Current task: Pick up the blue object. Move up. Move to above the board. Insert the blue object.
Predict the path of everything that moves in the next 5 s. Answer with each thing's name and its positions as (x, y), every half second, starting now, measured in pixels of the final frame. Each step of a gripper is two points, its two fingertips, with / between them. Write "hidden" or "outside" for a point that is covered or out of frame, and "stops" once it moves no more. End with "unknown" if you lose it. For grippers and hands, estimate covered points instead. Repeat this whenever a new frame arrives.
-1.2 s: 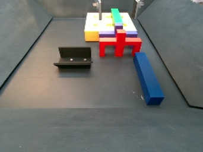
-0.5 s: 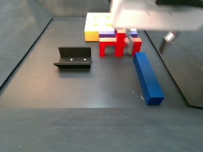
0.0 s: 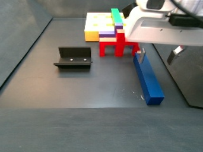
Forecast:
long blue block: (148, 78) (148, 78) (148, 78) (152, 77) (151, 74) (151, 74) (153, 65) (166, 36) (182, 3) hidden hidden
gripper: (140, 61)/(167, 63) (139, 67)/(165, 69) (137, 72)/(162, 73) (144, 74)/(155, 74) (143, 71)/(154, 72) (142, 70)/(153, 71) (142, 63)/(154, 64) (152, 34)/(166, 36) outside outside outside

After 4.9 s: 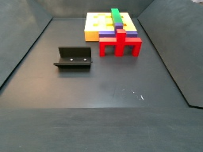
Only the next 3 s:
long blue block: hidden hidden hidden hidden (100, 5) (100, 14) (101, 18)
gripper: outside outside outside outside (95, 4)/(103, 4) (96, 15)/(103, 15) (97, 17)/(104, 17)

